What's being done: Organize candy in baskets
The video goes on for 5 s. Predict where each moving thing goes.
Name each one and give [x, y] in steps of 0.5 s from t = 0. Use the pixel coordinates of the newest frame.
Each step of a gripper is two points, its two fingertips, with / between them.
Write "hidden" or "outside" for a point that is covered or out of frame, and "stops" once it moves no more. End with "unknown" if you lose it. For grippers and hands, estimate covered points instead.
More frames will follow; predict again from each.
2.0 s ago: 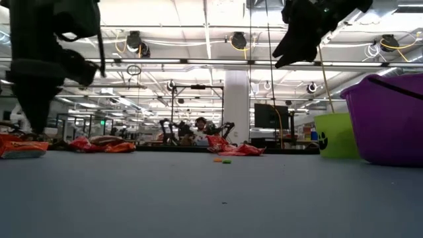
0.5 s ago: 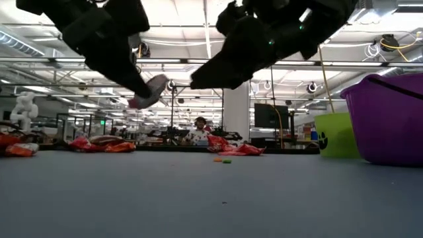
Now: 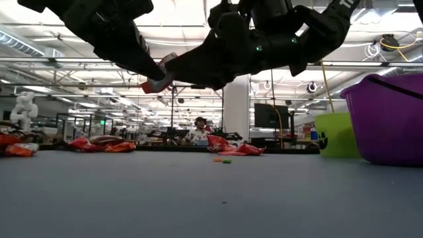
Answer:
orange and white candy packet: [161, 75] [161, 76] [195, 74] [263, 67] [311, 73] [334, 89] [340, 100] hidden hidden hidden hidden
robot's left gripper: [163, 78]/[162, 77] [165, 77]/[164, 76] [159, 87]/[155, 83] [163, 85]/[161, 81] [163, 85]/[161, 82] [163, 86]/[161, 83] [160, 87]/[158, 84] [72, 106]/[55, 98] outside outside outside
robot's right gripper: [167, 65]/[169, 74] [167, 66]/[168, 68] [191, 68]/[192, 69] [268, 56]/[268, 57] [319, 69]/[321, 69] [339, 85]/[342, 84] [335, 93]/[343, 89] [287, 65]/[295, 69] [284, 58]/[290, 64] [284, 59]/[291, 64] [280, 61]/[285, 68]

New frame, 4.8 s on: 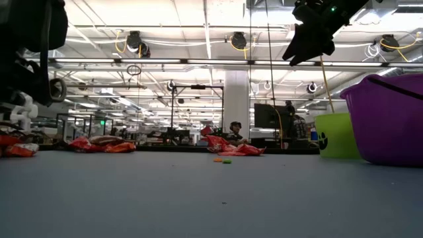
orange candy packet: hidden [29, 137] [89, 111] [149, 85] [186, 69] [192, 70] [224, 73] [288, 76] [326, 77] hidden hidden
robot's left gripper: outside [31, 135]/[30, 135] [148, 83]/[147, 83] [179, 66]/[179, 66] [185, 69]/[185, 69] [186, 69]/[187, 67] [172, 88]/[170, 89] [173, 87]/[171, 88] [173, 87]/[172, 88] [173, 85]/[172, 85] [114, 95]/[111, 93]
robot's right gripper: [284, 59]/[291, 64] [260, 61]/[263, 70] [225, 70]/[226, 81] [197, 58]/[200, 70] [186, 54]/[189, 64] [186, 59]/[187, 60] [223, 63]/[223, 64] [295, 60]/[295, 60] [330, 84]/[331, 83] [323, 92]/[330, 89] [274, 57]/[278, 62]

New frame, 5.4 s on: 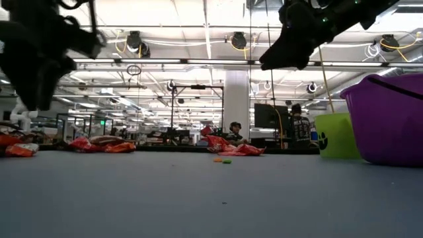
orange and white candy packet: [5, 141] [5, 143] [4, 144] [25, 139] [115, 100] [175, 61] [189, 52] [191, 52] [202, 49] [256, 47] [302, 71]
robot's left gripper: [42, 110]/[30, 111] outside outside [14, 141]/[12, 142] [113, 105]/[111, 105] [183, 53]/[182, 52] [192, 48]/[192, 47] [188, 54]/[186, 50] [153, 77]/[148, 75] [168, 79]/[164, 77] [169, 84]/[166, 82]
robot's right gripper: [260, 61]/[262, 68] [251, 66]/[253, 72] [250, 65]/[252, 71] [243, 62]/[243, 69] [213, 61]/[213, 68] [197, 60]/[199, 71] [182, 54]/[186, 62] [183, 58]/[185, 61] [196, 56]/[197, 59] [253, 54]/[255, 55] [309, 79]/[312, 78]

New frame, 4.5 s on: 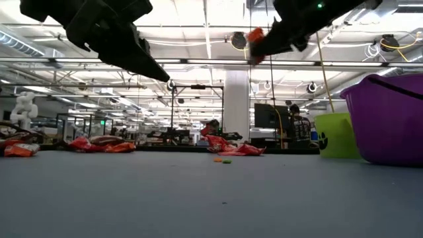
orange and white candy packet: [256, 47] [302, 71] [327, 96] [335, 113] stops
orange and white candy packet: [120, 147] [120, 147] [120, 147] [120, 147] [120, 147] [120, 147] [120, 147] [121, 148] [136, 134] [167, 88] [189, 51]
robot's left gripper: [168, 79]/[164, 77] [169, 84]/[166, 82] [168, 85]/[165, 84] [170, 82]/[167, 80] [146, 79]/[147, 79] [134, 108]/[139, 112] [116, 135]/[123, 141] [119, 150]/[123, 154] [134, 136]/[134, 137] [174, 87]/[174, 87] [191, 47]/[191, 47]
robot's right gripper: [253, 54]/[255, 55] [309, 79]/[312, 78] [330, 99]/[334, 97] [324, 101]/[333, 96] [272, 66]/[278, 72] [266, 56]/[269, 65] [265, 51]/[268, 60] [265, 50]/[267, 60] [259, 69]/[261, 76] [235, 58]/[235, 65] [211, 37]/[212, 49]

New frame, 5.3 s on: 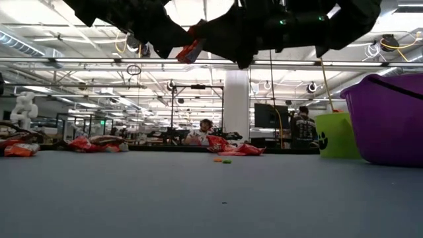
orange and white candy packet: [192, 43] [193, 44] [211, 50] [254, 57] [305, 75] [328, 95] hidden hidden hidden hidden hidden
robot's left gripper: [193, 41]/[193, 41] [194, 42]/[192, 40] [176, 79]/[170, 73] [171, 102]/[166, 97] [176, 105]/[172, 100] [177, 104]/[173, 99] [177, 105]/[173, 99] [178, 103]/[174, 99] [153, 98]/[156, 100] [111, 122]/[117, 126] [104, 139]/[111, 142]
robot's right gripper: [194, 32]/[196, 44] [192, 36]/[192, 36] [199, 41]/[199, 42] [250, 47]/[250, 47] [308, 76]/[310, 75] [322, 98]/[323, 98] [319, 107]/[326, 104] [280, 68]/[285, 72] [266, 78]/[267, 83] [260, 60]/[260, 67] [258, 38]/[257, 48]

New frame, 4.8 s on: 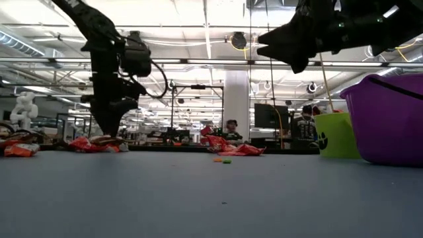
orange and silver candy packet: [110, 147] [110, 147] [110, 147] [110, 147] [110, 147] [110, 147] [120, 144] [132, 140] [151, 126] [189, 71] [207, 34]
brown candy packet: [106, 140] [106, 140] [106, 140] [106, 140] [106, 140] [106, 140] [113, 142] [123, 145] [132, 147] stops
robot's left gripper: [106, 134]/[113, 136] [96, 132]/[103, 137] [107, 140]/[114, 143] [107, 147]/[113, 151] [105, 141]/[110, 147] [106, 143]/[110, 147] [109, 146]/[111, 148] [117, 148]/[117, 148] [151, 115]/[151, 115] [185, 57]/[185, 57] [200, 26]/[200, 26]
robot's right gripper: [258, 40]/[257, 50] [258, 38]/[257, 48] [258, 39]/[257, 49] [258, 39]/[257, 50] [258, 39]/[257, 49] [258, 39]/[257, 49] [259, 38]/[258, 48] [259, 38]/[258, 48] [261, 34]/[258, 46] [256, 39]/[252, 54] [222, 42]/[222, 55]

